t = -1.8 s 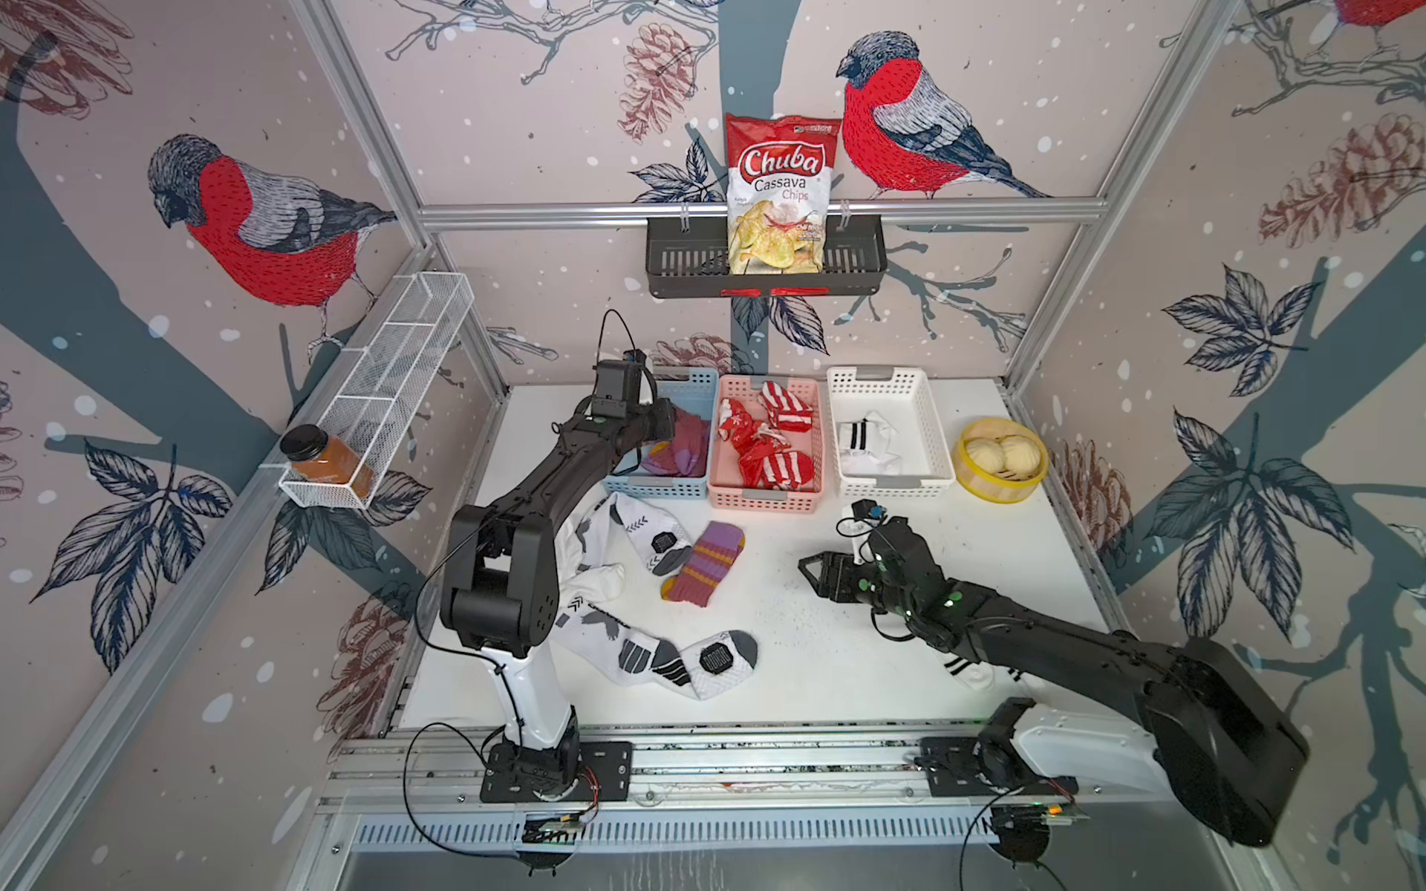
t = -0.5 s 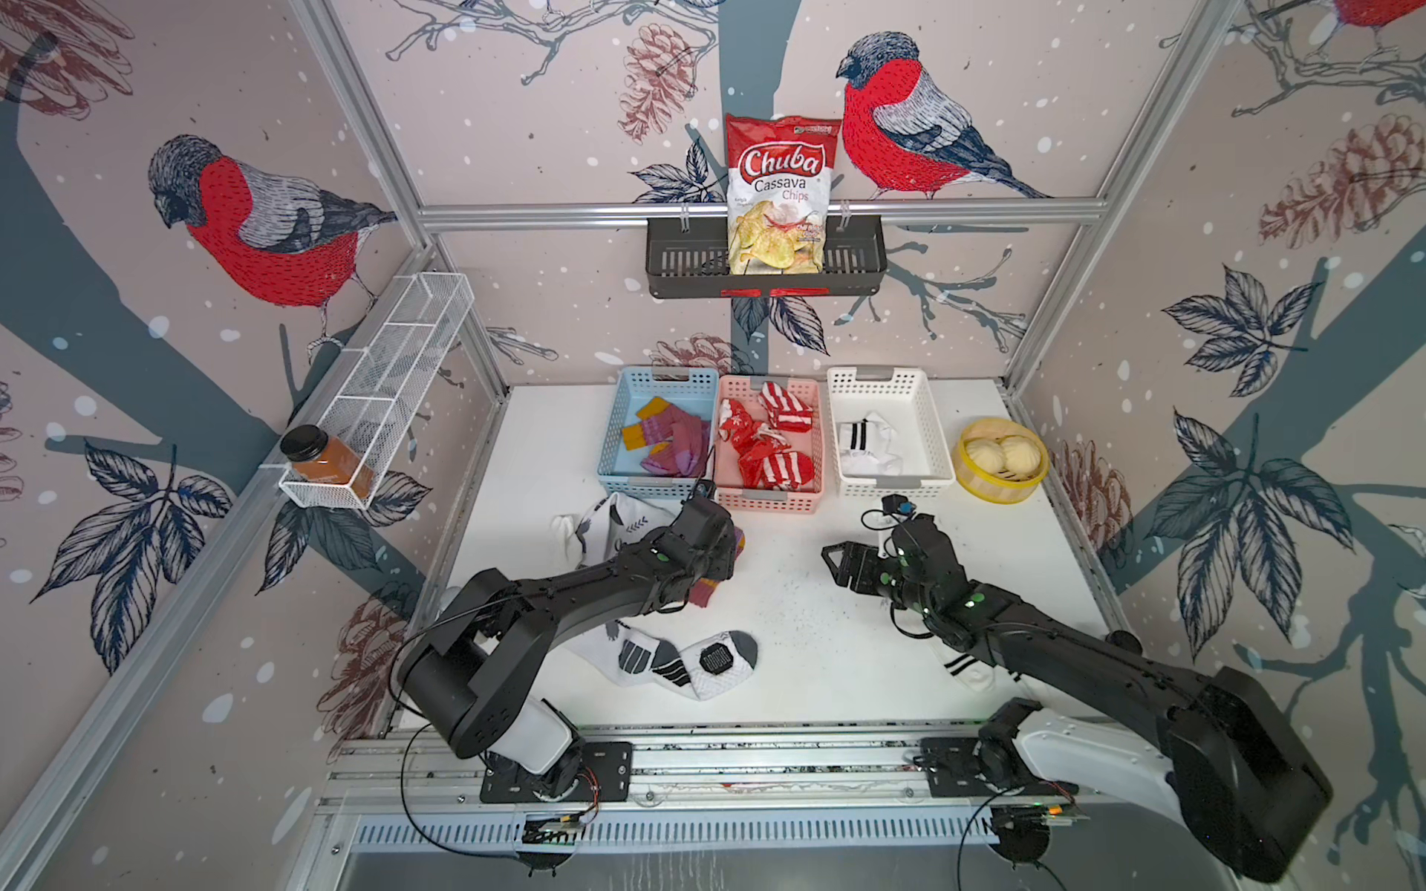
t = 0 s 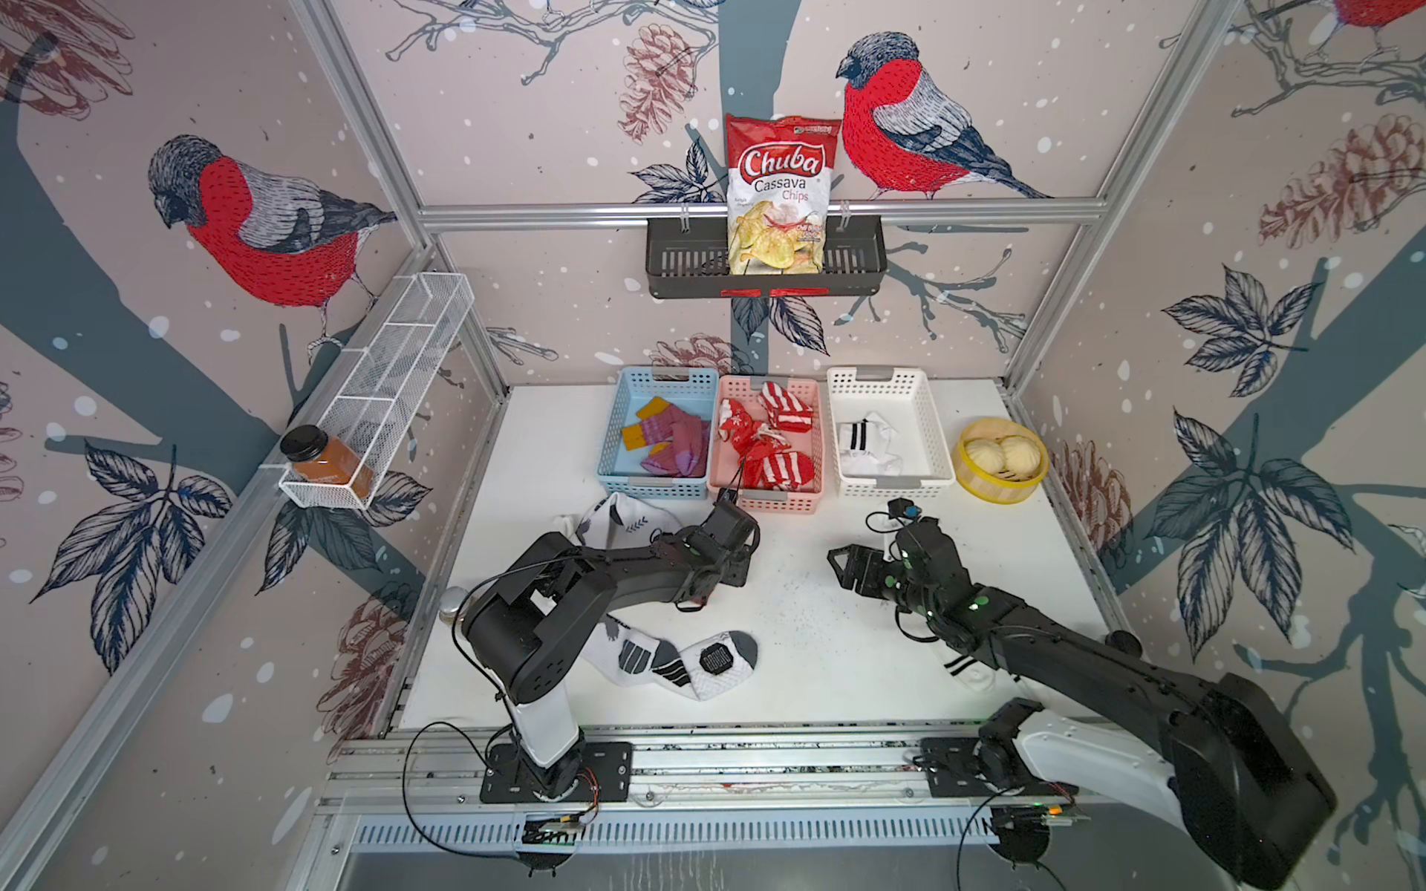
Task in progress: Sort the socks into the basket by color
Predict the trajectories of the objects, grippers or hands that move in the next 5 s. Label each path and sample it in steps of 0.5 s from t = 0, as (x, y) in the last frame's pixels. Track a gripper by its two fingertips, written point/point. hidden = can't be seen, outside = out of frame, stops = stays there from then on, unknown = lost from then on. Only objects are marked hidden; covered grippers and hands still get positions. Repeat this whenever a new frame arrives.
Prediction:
purple sock with yellow stripes: hidden hidden hidden (698, 483) (681, 431) (678, 428) (675, 441) stops
robot's left gripper: (708, 550)/(742, 558) (722, 547)/(737, 551) (720, 538)/(726, 540) (688, 468)/(694, 468) (669, 393)/(674, 393) (651, 392)/(669, 391) (644, 403)/(668, 402) (657, 438)/(684, 437) (665, 482)/(695, 482) (680, 500)/(709, 500) (675, 503)/(705, 503)
robot's right gripper: (830, 555)/(863, 561) (833, 557)/(866, 564) (837, 555)/(870, 562) (838, 556)/(871, 563) (835, 564)/(867, 571) (836, 563)/(867, 570) (832, 567)/(865, 573) (834, 561)/(869, 568) (886, 576)/(925, 599) (895, 589)/(934, 618) (861, 573)/(896, 596)

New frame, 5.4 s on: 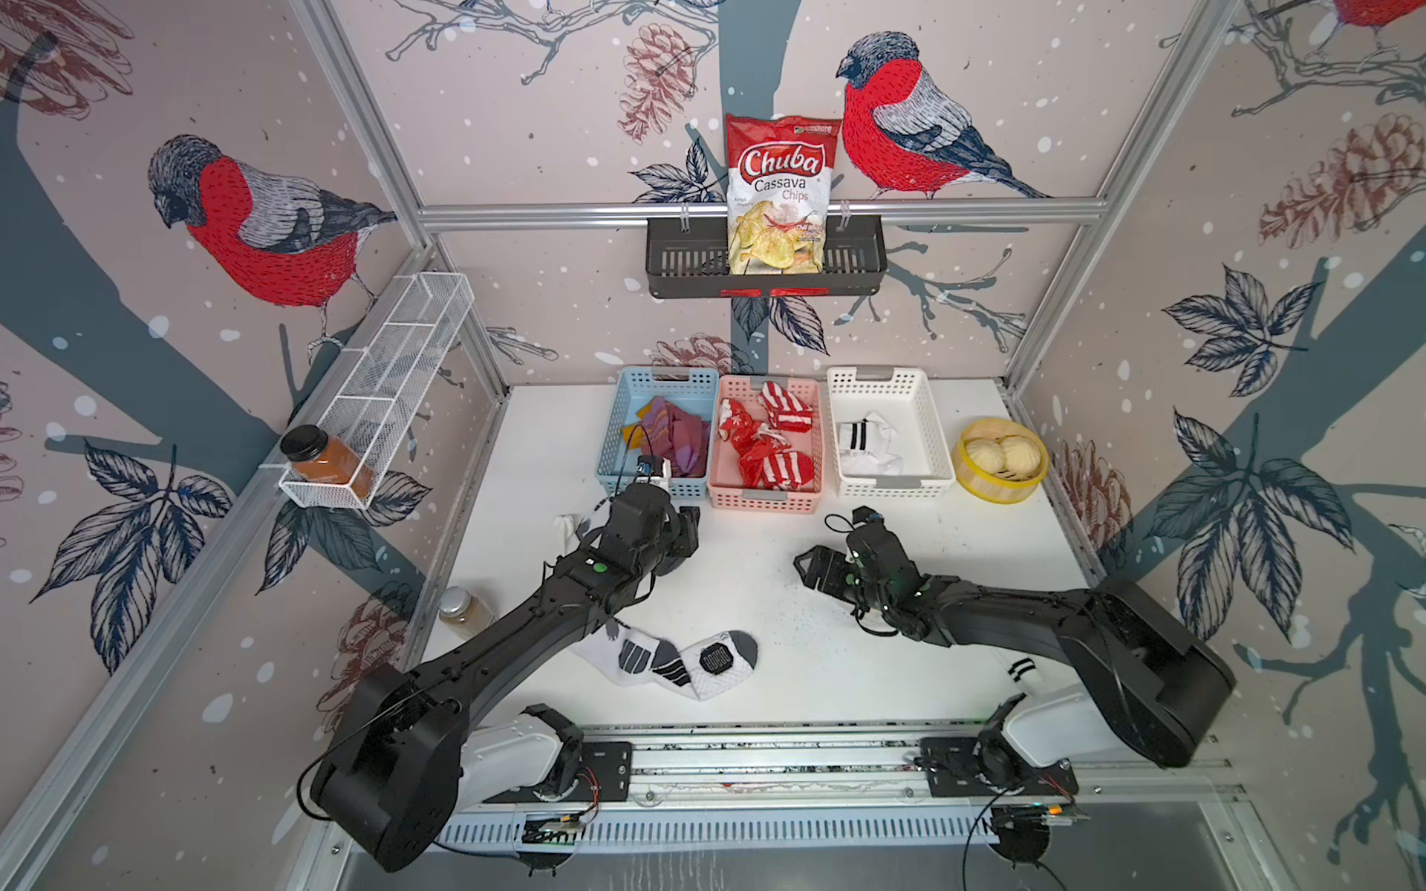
white sock with black stripes: (849, 588) (838, 579) (833, 579) (829, 577) stops
white sock with black stripes: (1007, 637) (1007, 637) (1007, 637) (1007, 637) (1007, 637) (1007, 637) (1007, 637) hidden hidden (851, 579) (864, 584)
robot's left gripper: (668, 511)/(698, 512) (660, 524)/(691, 523) (629, 547)/(662, 541) (630, 556)/(662, 548) (664, 538)/(697, 535) (681, 542)/(714, 545) (692, 546)/(724, 551) stops
robot's right gripper: (796, 560)/(830, 573) (791, 552)/(828, 557) (802, 571)/(839, 574) (790, 572)/(822, 573) (824, 555)/(866, 565) (906, 575)/(951, 608) (961, 589)/(1004, 639) (938, 590)/(980, 633) (878, 576)/(922, 606) (807, 540)/(854, 557) (831, 547)/(882, 560)

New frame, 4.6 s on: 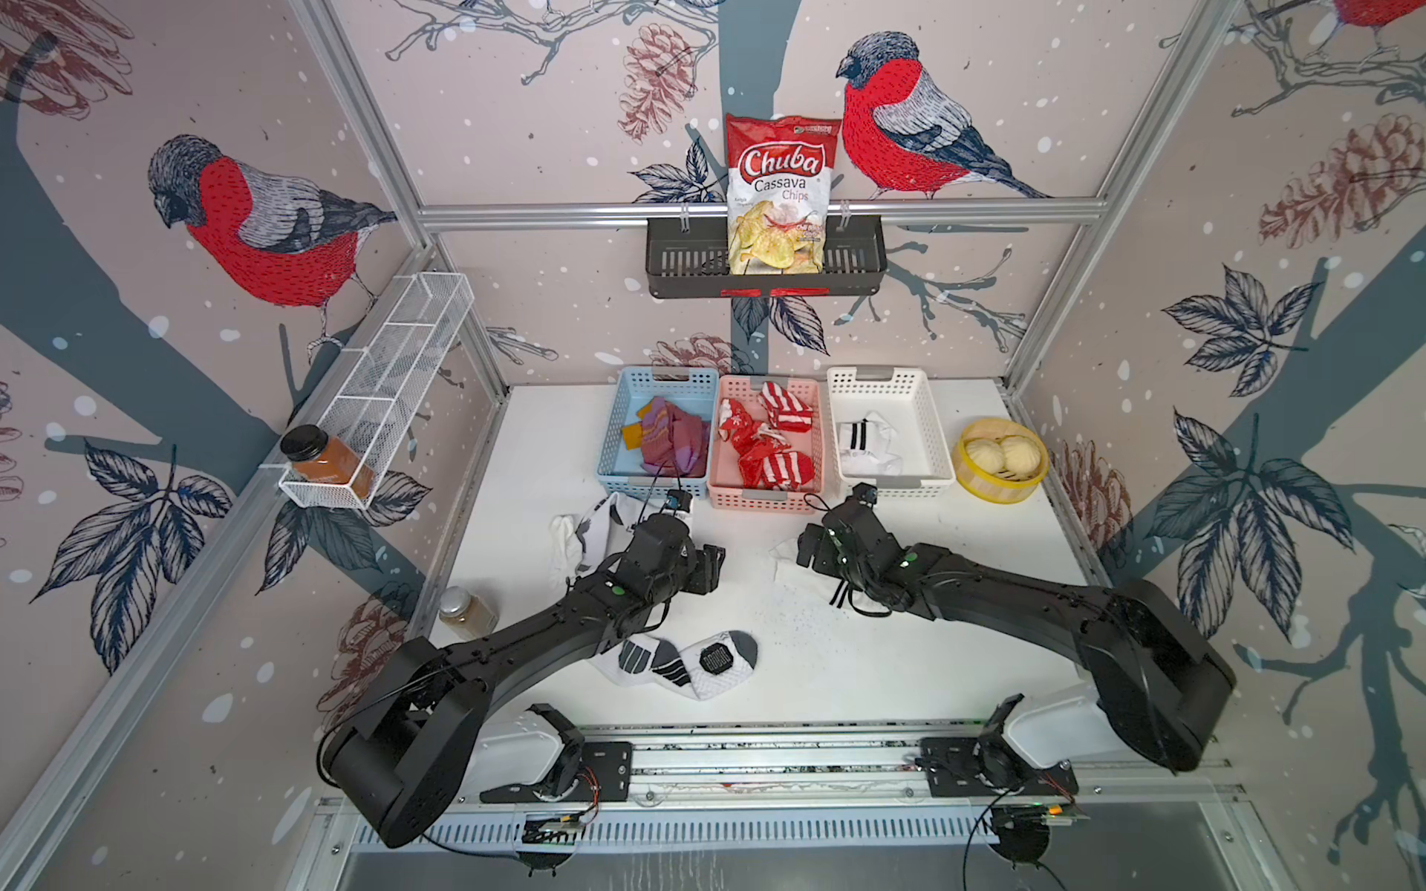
white sock with black stripes: (851, 579) (865, 584) (869, 588) (869, 588) (873, 579) (887, 526) (891, 466) (883, 452) stops
robot's left gripper: (692, 548)/(724, 553) (691, 548)/(723, 552) (692, 554)/(725, 558) (700, 550)/(733, 556) (717, 520)/(751, 531) (737, 512)/(774, 528) (739, 513)/(776, 529) (735, 511)/(773, 527) (738, 524)/(775, 542) (743, 542)/(778, 558) (739, 541)/(774, 557)
robot's right gripper: (801, 539)/(849, 553) (838, 549)/(887, 561) (844, 563)/(888, 572) (854, 566)/(878, 571) (863, 554)/(871, 556) (873, 483)/(883, 485) (887, 414)/(906, 419) (876, 420)/(903, 426) (830, 515)/(866, 517) (830, 566)/(872, 569) (820, 576)/(847, 576)

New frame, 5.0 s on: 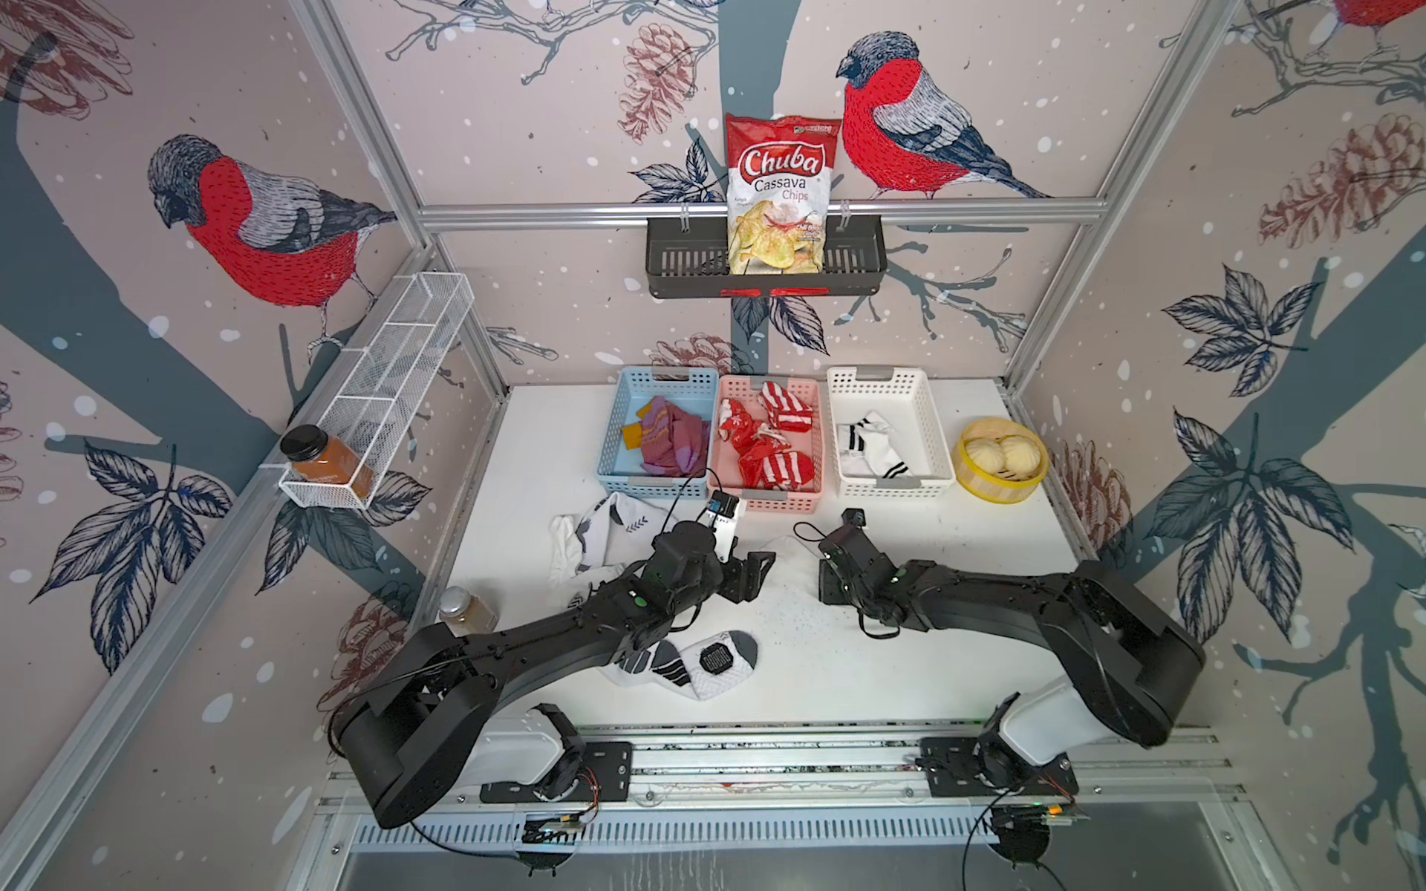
white sock with black stripes: (822, 575) (816, 575) (813, 539) (880, 457) stops
robot's left gripper: (739, 541)/(774, 557) (733, 540)/(769, 556) (733, 531)/(770, 548) (764, 501)/(801, 521) (776, 498)/(811, 524) (731, 517)/(771, 539) (676, 538)/(721, 551) (655, 553)/(701, 563) (640, 558)/(688, 564) stops
robot's right gripper: (820, 576)/(850, 576) (828, 578)/(831, 578) (833, 531)/(836, 531) (898, 429)/(902, 430) (906, 411)/(925, 417) (862, 439)/(891, 443) (779, 499)/(808, 497) (717, 535)/(744, 530) (678, 550)/(705, 545) (666, 556)/(690, 551) (674, 549)/(680, 548)

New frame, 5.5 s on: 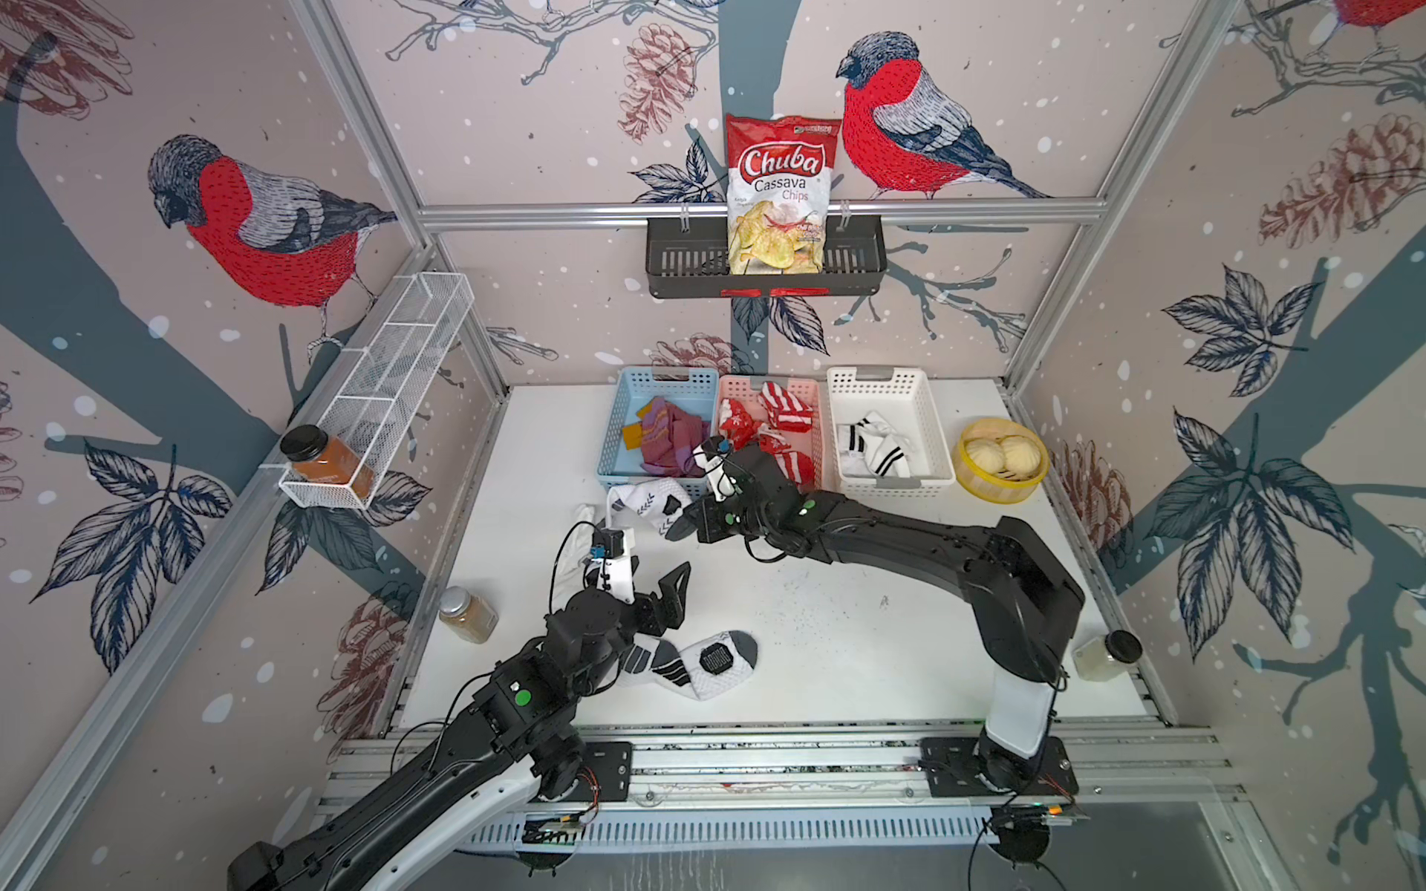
white sock with gray patches: (648, 508) (699, 476) (759, 441) (858, 394) (889, 387) (881, 406) (864, 427) stops
plain white sock: (593, 550) (624, 543) (648, 537) stops
robot's left gripper: (639, 559)/(688, 566) (645, 560)/(693, 569) (663, 555)/(712, 569) (681, 553)/(727, 572) (680, 556)/(725, 575) (679, 556)/(724, 576) (683, 558)/(727, 579) (688, 557)/(732, 582) (648, 548)/(700, 555) (625, 562)/(678, 564) (653, 569)/(703, 582)
robot's right gripper: (683, 513)/(686, 512) (717, 463)/(720, 462) (791, 409)/(794, 408) (873, 337)/(876, 337) (905, 327)/(909, 328) (883, 391)/(887, 391) (872, 438)/(882, 441) (869, 422)/(896, 430) (775, 467)/(806, 465) (708, 523)/(737, 516) (716, 601)/(747, 590)

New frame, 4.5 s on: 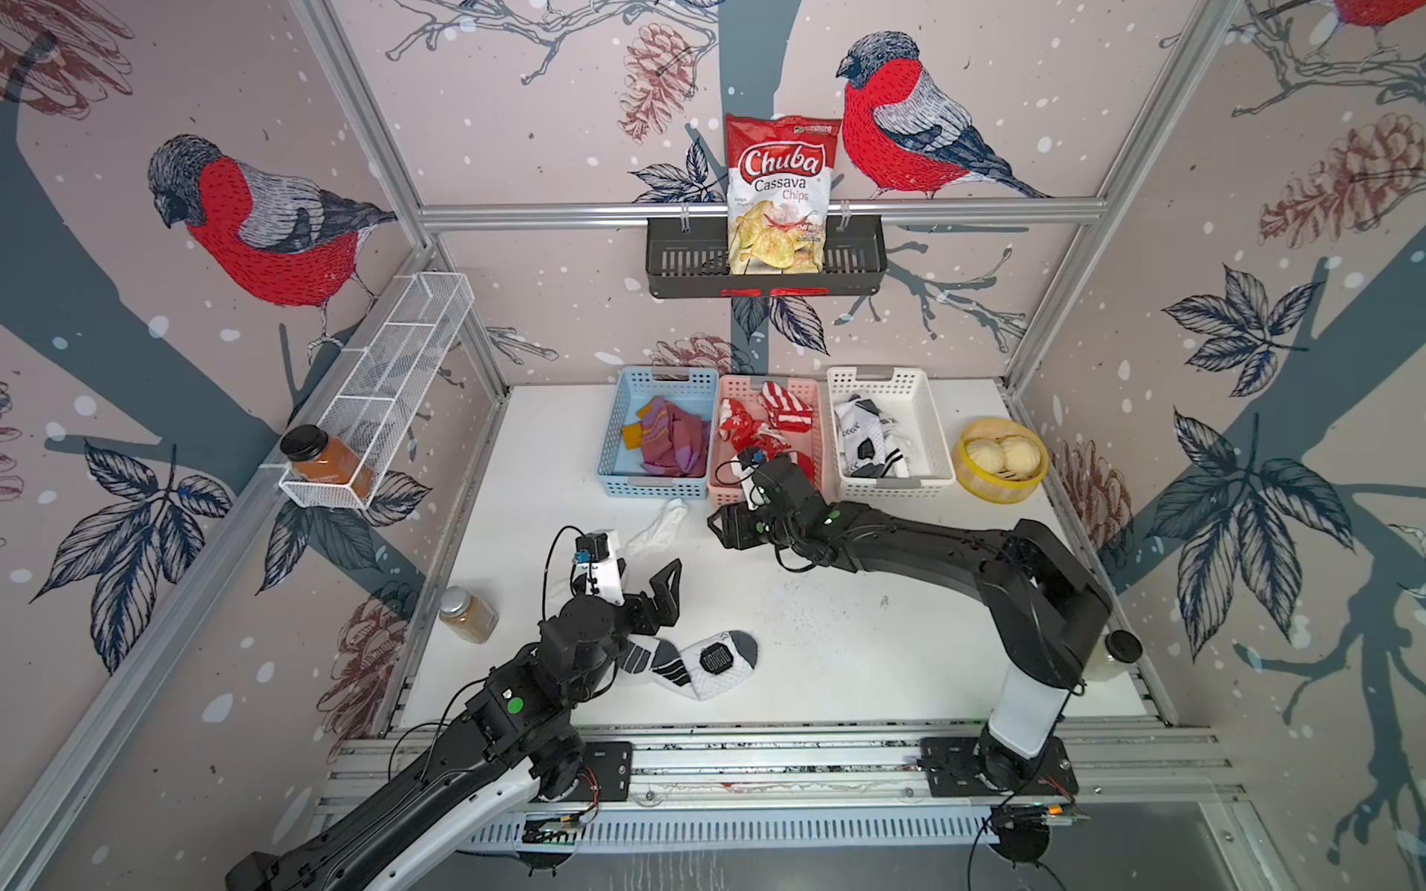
white sock with gray and black patches: (660, 655) (660, 655) (661, 657) (680, 641) (722, 560) (805, 458) (860, 411) (882, 393) (886, 398) (885, 409) (885, 419)
robot's left gripper: (625, 562)/(678, 564) (653, 569)/(703, 582) stops
robot's right gripper: (708, 523)/(737, 516) (716, 601)/(747, 590) (720, 647)/(749, 635) (742, 633)/(745, 632) (774, 520)/(777, 519) (843, 403)/(847, 403) (934, 316)/(938, 316) (940, 318)/(943, 318) (928, 400)/(931, 400) (915, 437)/(918, 439) (897, 442)/(900, 443)

